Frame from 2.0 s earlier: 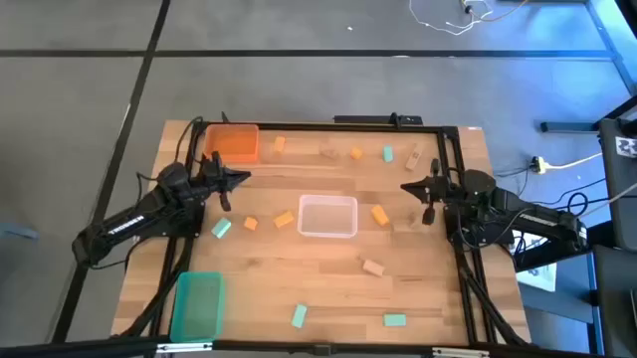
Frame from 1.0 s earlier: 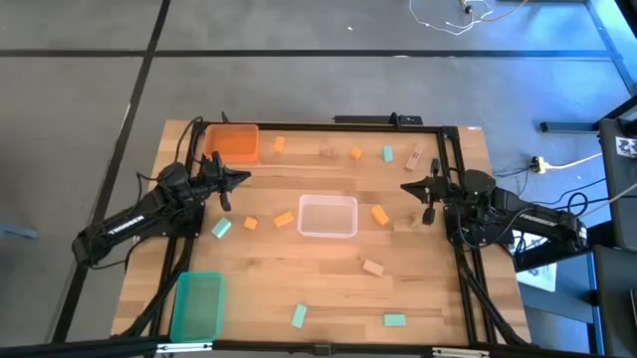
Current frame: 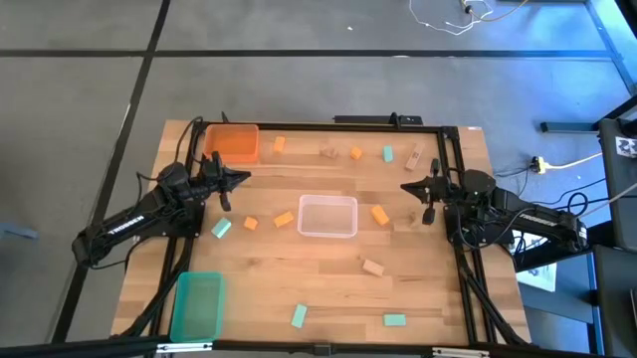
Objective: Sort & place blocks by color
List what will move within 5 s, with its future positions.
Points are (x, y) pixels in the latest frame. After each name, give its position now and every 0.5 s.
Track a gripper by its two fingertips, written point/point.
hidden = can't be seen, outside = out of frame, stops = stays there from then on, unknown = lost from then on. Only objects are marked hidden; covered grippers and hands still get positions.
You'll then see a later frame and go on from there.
robot's left gripper: (250, 174)/(250, 174) (250, 174)/(250, 174) (250, 174)/(250, 174) (249, 171)/(249, 171) (238, 164)/(238, 164) (235, 166)/(235, 166) (250, 182)/(250, 182) (258, 201)/(258, 201) (257, 209)/(257, 209) (250, 208)/(250, 208) (247, 206)/(254, 212)
robot's right gripper: (400, 187)/(400, 186) (400, 188)/(400, 187) (398, 190)/(398, 189) (398, 188)/(398, 187) (401, 178)/(402, 177) (401, 178)/(401, 178) (397, 191)/(397, 190) (397, 208)/(397, 207) stops

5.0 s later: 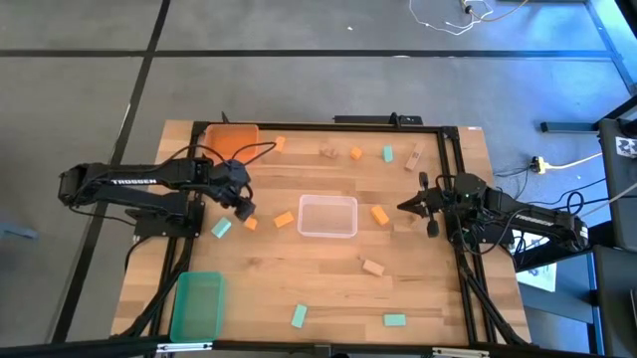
small orange cube: (251, 224) (251, 224) hidden hidden (251, 224) hidden hidden hidden hidden (241, 140) (242, 149)
robot's left gripper: (247, 206)/(254, 212) (246, 211)/(255, 220) (247, 217)/(260, 224) (248, 219)/(261, 226) (247, 219)/(259, 226) (250, 218)/(255, 223) (261, 209)/(266, 214) (261, 168)/(267, 173) (242, 133)/(249, 136) (240, 131)/(248, 134) (245, 130)/(254, 134)

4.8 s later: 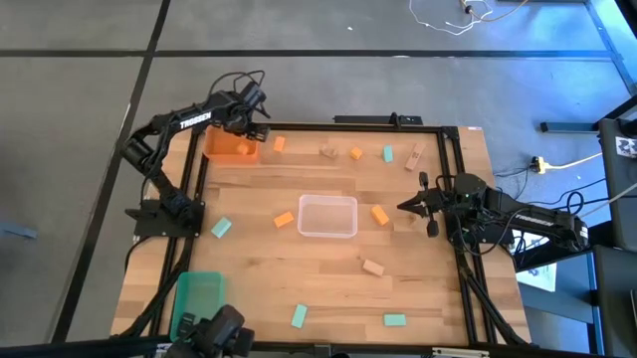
robot's left gripper: (241, 132)/(251, 135) (259, 136)/(268, 142) (276, 159)/(283, 167) (282, 176)/(288, 186) (279, 187)/(285, 197) (266, 197)/(271, 207) (259, 208)/(263, 220) (255, 215)/(258, 228) (251, 224)/(253, 237) (234, 227)/(235, 240) (218, 236)/(216, 250)
robot's right gripper: (397, 208)/(397, 207) (397, 205)/(397, 204) (396, 199)/(397, 190) (397, 197)/(398, 183) (398, 189)/(402, 177) (395, 219)/(398, 206) (388, 256)/(390, 240) (374, 273)/(378, 258) (371, 275)/(376, 261) (370, 270)/(374, 261) (349, 263)/(353, 256)

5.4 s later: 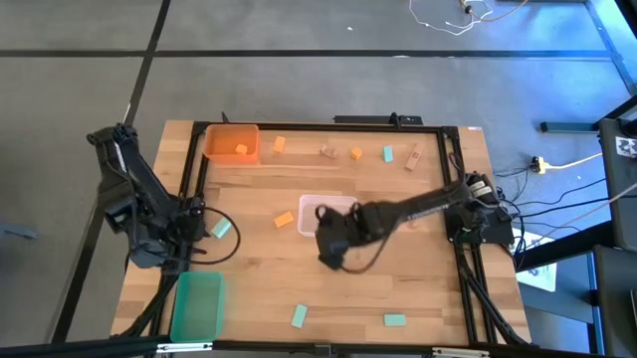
robot's left gripper: (210, 239)/(206, 253) (209, 239)/(206, 252) (209, 238)/(206, 252) (213, 233)/(211, 247) (230, 209)/(232, 222) (260, 208)/(262, 220) (274, 206)/(276, 216) (275, 209)/(278, 219) (283, 212)/(285, 222) stops
robot's right gripper: (333, 241)/(338, 234) (334, 217)/(339, 211) (333, 215)/(339, 207) (327, 219)/(334, 211) (314, 229)/(318, 219) (328, 228)/(331, 214) (344, 237)/(347, 221) (347, 234)/(350, 219) stops

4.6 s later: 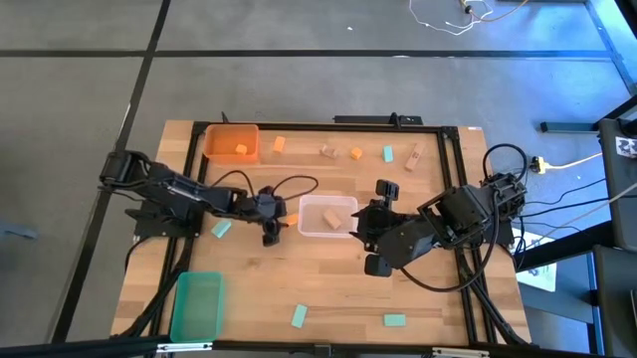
orange rectangular block: (290, 220) (290, 219) (290, 217) (287, 211) (278, 194) hidden hidden hidden hidden (214, 215) (230, 198)
orange plastic bin: (231, 143) (231, 143) (231, 143) (231, 143) (231, 143) (231, 143) (231, 143) (232, 145) (233, 183) (230, 199) (232, 200)
robot's left gripper: (288, 215)/(289, 226) (286, 216)/(287, 226) (285, 216)/(286, 224) (284, 212)/(286, 219) (269, 183)/(273, 189) (243, 145)/(249, 149) (232, 143)/(239, 146) (231, 146)/(240, 150) (228, 190)/(236, 195) (230, 195)/(236, 203) (231, 230)/(231, 239)

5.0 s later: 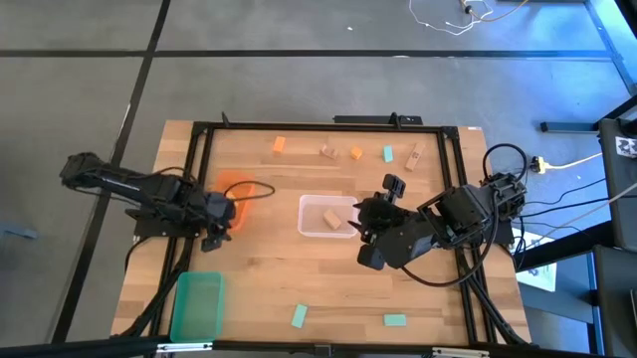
orange rectangular block: (230, 198) (231, 189) (232, 183) (232, 179) (233, 174) hidden (234, 170) (235, 164) (232, 160) (223, 193) (218, 214)
orange plastic bin: (232, 200) (234, 186) (235, 180) (235, 175) (235, 169) (235, 163) (234, 163) (234, 157) (232, 151) (229, 177) (227, 195)
robot's left gripper: (231, 230)/(231, 239) (226, 213)/(229, 223) (231, 190)/(238, 199) (228, 211)/(232, 220) (229, 188)/(237, 196) (233, 171)/(242, 178) (239, 198)/(244, 206) (232, 177)/(239, 184) (234, 163)/(242, 169) (241, 193)/(248, 200) (235, 185)/(241, 193)

